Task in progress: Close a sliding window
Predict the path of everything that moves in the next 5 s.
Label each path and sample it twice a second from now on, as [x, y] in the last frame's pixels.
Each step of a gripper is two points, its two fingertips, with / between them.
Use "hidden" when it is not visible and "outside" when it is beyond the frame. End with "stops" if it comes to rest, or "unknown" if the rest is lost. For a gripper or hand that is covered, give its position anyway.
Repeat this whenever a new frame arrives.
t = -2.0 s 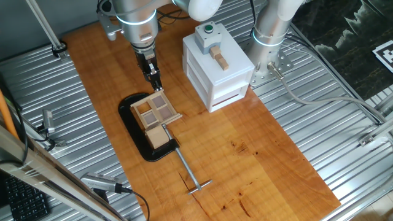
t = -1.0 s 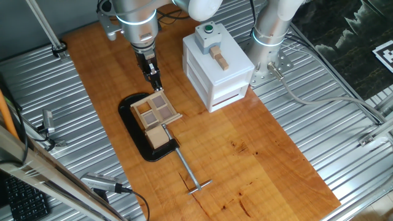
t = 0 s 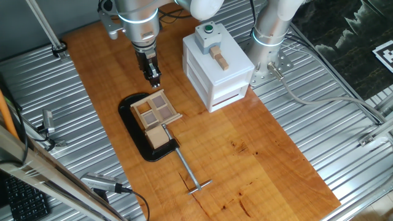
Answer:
gripper: [154, 87]/[149, 77] [152, 82]/[152, 81] [152, 81]/[152, 81] [153, 81]/[153, 81] [154, 90]/[154, 90] [153, 102]/[153, 102] [150, 108]/[150, 108] [146, 113]/[146, 113] stops

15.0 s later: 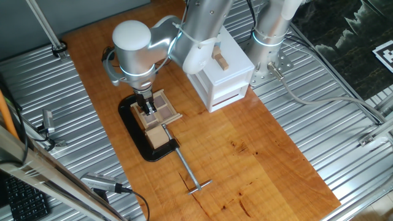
gripper: [147, 112]/[147, 112] [147, 111]/[147, 111] [146, 110]/[146, 110] [146, 109]/[146, 109] [145, 107]/[145, 107] [145, 106]/[145, 106] stops

